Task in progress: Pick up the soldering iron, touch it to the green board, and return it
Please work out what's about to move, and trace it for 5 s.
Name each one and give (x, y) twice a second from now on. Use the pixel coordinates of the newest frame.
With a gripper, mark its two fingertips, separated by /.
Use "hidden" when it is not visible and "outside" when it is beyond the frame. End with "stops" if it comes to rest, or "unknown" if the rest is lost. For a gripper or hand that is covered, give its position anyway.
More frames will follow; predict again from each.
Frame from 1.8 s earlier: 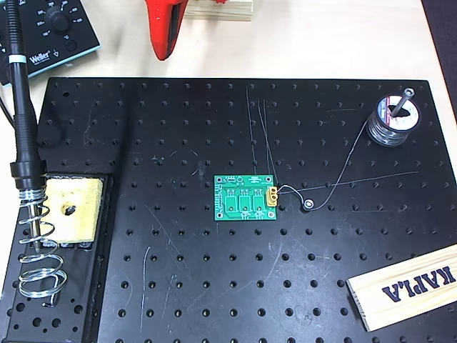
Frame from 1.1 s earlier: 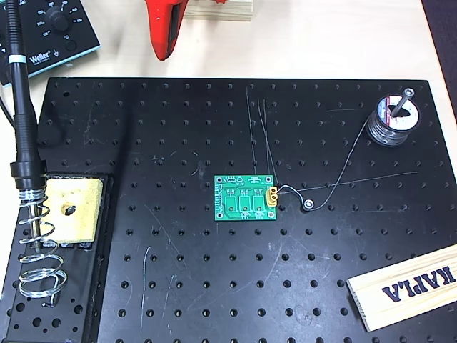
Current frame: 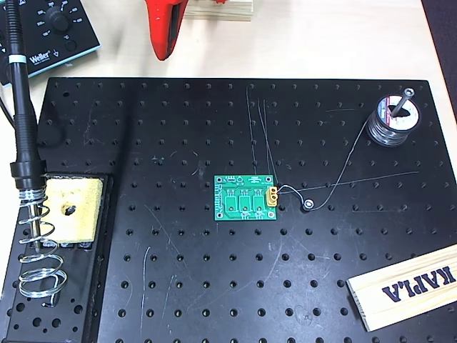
black soldering iron: (25, 121) (25, 121) (25, 121) (25, 121) (25, 121) (25, 121) (25, 121) (17, 120) (12, 95) (7, 63) (3, 31)
red robot gripper: (161, 60)/(166, 58) (163, 58)/(168, 56) (158, 37)/(163, 37) (151, 17)/(158, 18) (154, 48)/(161, 46) (87, 112)/(114, 99) (21, 144)/(55, 125) (4, 145)/(27, 131) outside outside outside

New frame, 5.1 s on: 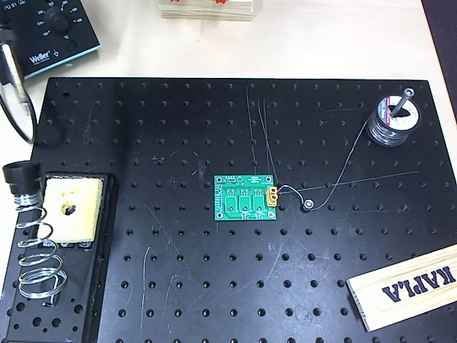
black soldering iron: (2, 25) (85, 51) (167, 76) (201, 94) (202, 100) (200, 106) (197, 110) (184, 100) (171, 90) (165, 104) (174, 128)
red robot gripper: outside outside (196, 107)/(209, 96) (198, 115)/(211, 101) (199, 123)/(212, 106) (199, 130)/(212, 112) (197, 134)/(209, 115) (183, 125)/(196, 107) (170, 115)/(183, 100) (165, 131)/(178, 113) (177, 155)/(189, 133)

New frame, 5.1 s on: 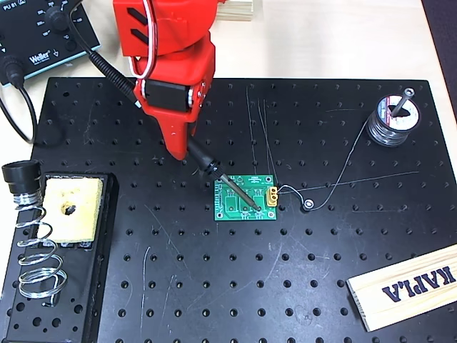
black soldering iron: (176, 132) (184, 142) (187, 136) (184, 132) (181, 134) (125, 98) (34, 36) (8, 35) (2, 48) (2, 65) (6, 91)
red robot gripper: (180, 159)/(191, 136) (187, 168)/(198, 145) (189, 161)/(200, 139) (186, 156)/(197, 135) (183, 158)/(194, 136) (120, 122)/(135, 105) (21, 41)/(40, 31) (0, 37)/(12, 29) (0, 54)/(6, 46) (0, 74)/(8, 65) (1, 105)/(12, 94)

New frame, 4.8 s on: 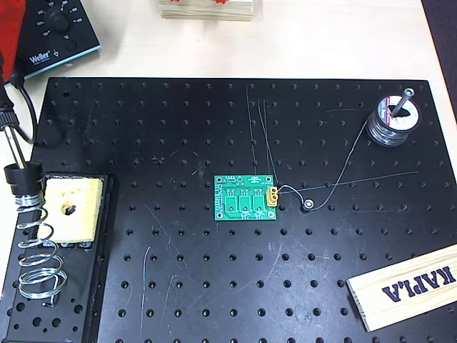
black soldering iron: (1, 82) (12, 104) (35, 106) (47, 107) (47, 105) (44, 103) (34, 102) (21, 102) (20, 102) (10, 99) (18, 116)
red robot gripper: (0, 93)/(4, 83) (1, 123)/(25, 111) (18, 135)/(52, 116) (26, 144)/(66, 120) (26, 139)/(67, 114) (26, 120)/(66, 97) (18, 109)/(53, 90) (7, 105)/(35, 91) (2, 100)/(31, 90) (0, 94)/(18, 84) (1, 115)/(28, 105)

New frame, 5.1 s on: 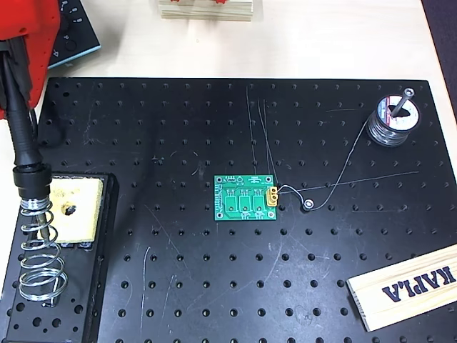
black soldering iron: (20, 119) (21, 123) (36, 119) (23, 121) stops
red robot gripper: (1, 119)/(30, 109) (2, 133)/(34, 121) (104, 203)/(136, 169) (121, 165)/(142, 142) (168, 79)/(175, 72) (177, 62)/(182, 59) stops

